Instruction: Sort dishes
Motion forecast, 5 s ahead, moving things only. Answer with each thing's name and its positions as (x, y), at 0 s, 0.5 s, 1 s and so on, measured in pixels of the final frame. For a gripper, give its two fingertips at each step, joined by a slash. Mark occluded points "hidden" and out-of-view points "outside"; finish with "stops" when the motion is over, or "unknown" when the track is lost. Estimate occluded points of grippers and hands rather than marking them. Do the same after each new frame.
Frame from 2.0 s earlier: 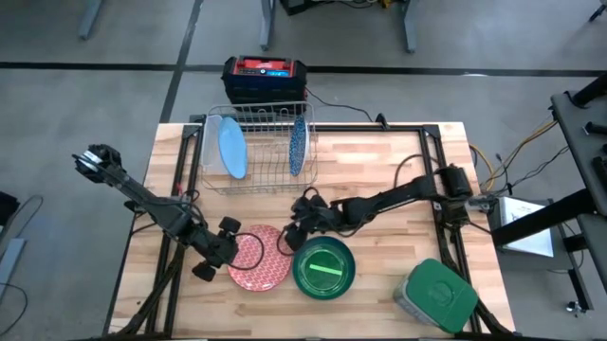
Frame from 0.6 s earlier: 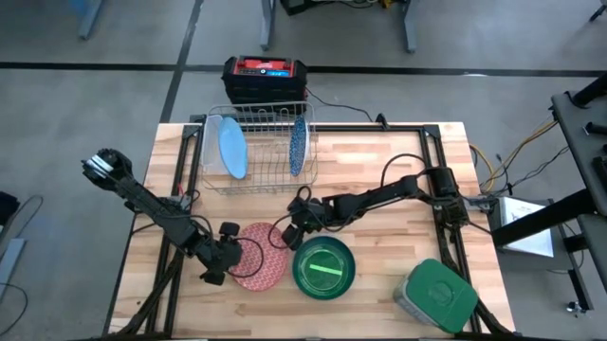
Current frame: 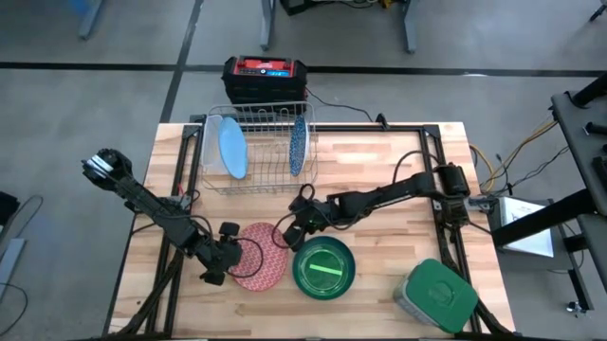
red patterned plate: (259, 257) (259, 256) (260, 256) (262, 244) (263, 231) (266, 220) (273, 211) (280, 202) (281, 203) (271, 221) (261, 234)
robot's left gripper: (239, 254)/(236, 263) (241, 253)/(238, 262) (243, 251)/(241, 261) (241, 249)/(238, 259) (236, 238)/(233, 249) (233, 212)/(231, 224) (222, 195)/(222, 207) (217, 183)/(218, 195) (226, 214)/(224, 226) (228, 218)/(226, 231) (223, 213)/(221, 225)
robot's right gripper: (283, 235)/(291, 225) (276, 244)/(283, 235) (274, 243)/(278, 238) (276, 238)/(277, 238) (280, 229)/(280, 229) (290, 197)/(290, 197) (310, 151)/(310, 151) (303, 168)/(303, 168) (297, 221)/(297, 221) (287, 238)/(287, 238) (274, 260)/(274, 260)

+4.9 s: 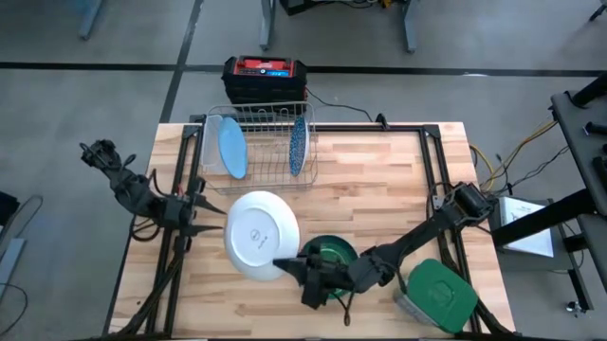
red patterned plate: (262, 236) (254, 235) (249, 237) (267, 188) (275, 149) (280, 130) (279, 122) (276, 120) (274, 115) (267, 103) (253, 102)
robot's left gripper: (225, 215)/(222, 227) (209, 198)/(205, 210) (202, 192)/(199, 205) (197, 187)/(194, 200) stops
robot's right gripper: (274, 260)/(274, 260) (268, 267)/(268, 267) (264, 267)/(264, 267) (278, 219)/(278, 219) (297, 148)/(297, 148) (302, 134)/(302, 134) (292, 126)/(292, 126) (287, 125)/(287, 125) (288, 123)/(288, 123) (281, 110)/(281, 110) (267, 102)/(267, 102)

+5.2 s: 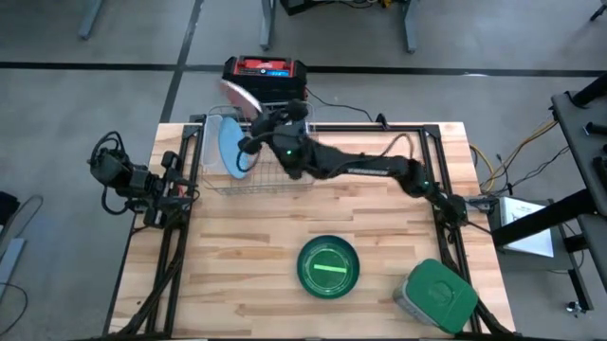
red patterned plate: (246, 104) (273, 106) (275, 119) (281, 124) (282, 126) (280, 127) (280, 127) (279, 127) (277, 131) (275, 135) (275, 137)
light blue plate: (232, 148) (232, 148) (232, 148) (232, 148) (232, 148) (232, 148) (232, 148) (232, 148) (230, 154) (227, 161) (228, 163)
robot's right gripper: (260, 102)/(260, 102) (292, 108)/(292, 108) (290, 118)/(290, 118) (292, 122)/(292, 122) (292, 124)/(292, 124) (292, 128)/(292, 128) (290, 129)/(290, 129) (288, 132)/(288, 132) (286, 134)/(286, 134) (287, 137)/(287, 137) (286, 139)/(287, 139)

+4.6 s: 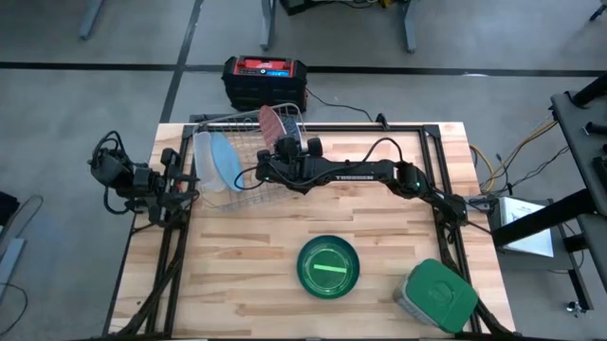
red patterned plate: (275, 135) (275, 138) (275, 140) (277, 147) (279, 151) (279, 152) (279, 152) (278, 150) stops
light blue plate: (227, 162) (228, 164) (230, 166) (230, 166) (230, 166) (230, 166) (230, 166) (228, 161) (226, 151) stops
robot's left gripper: (200, 181)/(198, 193) (200, 181)/(198, 193) (200, 181)/(198, 193) (200, 181)/(198, 194) (206, 187)/(204, 199) (230, 208)/(228, 220) (233, 221)/(233, 232) (225, 206)/(229, 215) (217, 193)/(222, 200) (220, 198)/(224, 207) (252, 232)/(249, 243)
robot's right gripper: (287, 137)/(287, 137) (286, 140)/(287, 140) (285, 142)/(286, 141) (281, 146)/(289, 143) (276, 148)/(288, 142) (296, 172)/(301, 167) (301, 182)/(302, 182) (302, 181)/(302, 181) (302, 181)/(302, 181) (313, 193)/(313, 192) (317, 213)/(317, 213)

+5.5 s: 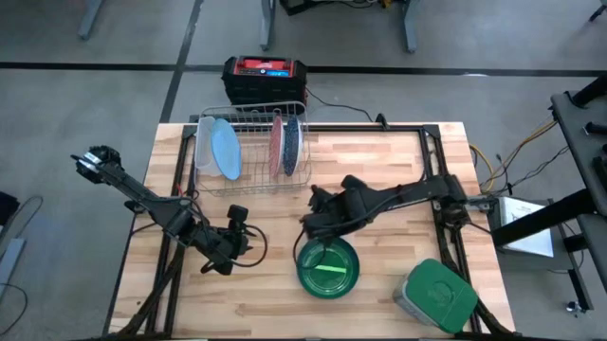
translucent green plate: (328, 267) (328, 267) (328, 267) (328, 267) (327, 268) (324, 270) (322, 272) (320, 275) (323, 260) (343, 239) (356, 227)
robot's right gripper: (332, 206)/(332, 206) (343, 222)/(343, 221) (333, 252)/(333, 252) (329, 249)/(331, 242) (330, 252)/(332, 243) (330, 248)/(332, 242) (331, 248)/(331, 247) (326, 248)/(326, 248) (331, 233)/(331, 233) (359, 213)/(359, 213) (370, 202)/(370, 202)

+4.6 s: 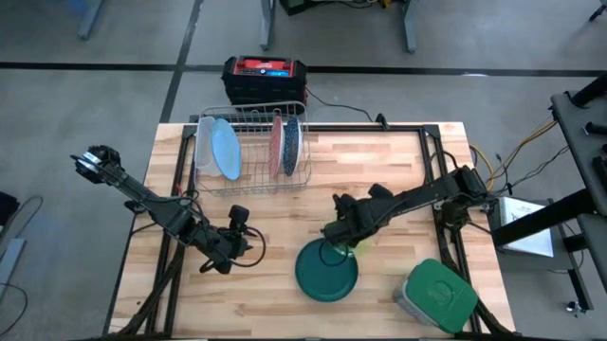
translucent green plate: (347, 235) (358, 225) (348, 220) stops
teal plate: (326, 270) (326, 270) (326, 270) (326, 270) (326, 270) (326, 270) (324, 271) (324, 272) (330, 271) (321, 251) (308, 228)
robot's left gripper: (257, 237)/(253, 247) (257, 237)/(253, 247) (256, 237)/(253, 247) (256, 237)/(252, 247) (269, 254)/(264, 264) (291, 263)/(286, 271) (291, 262)/(286, 271) (291, 260)/(287, 269) (290, 253)/(286, 262) (290, 252)/(285, 261) (275, 222)/(274, 233)
robot's right gripper: (363, 211)/(363, 211) (369, 200)/(369, 200) (360, 200)/(360, 200) (365, 204)/(371, 197) (351, 251)/(360, 246) (349, 258)/(357, 252) (345, 256)/(349, 252) (352, 248)/(352, 247) (353, 250)/(353, 250) (346, 235)/(346, 235) (337, 205)/(337, 205)

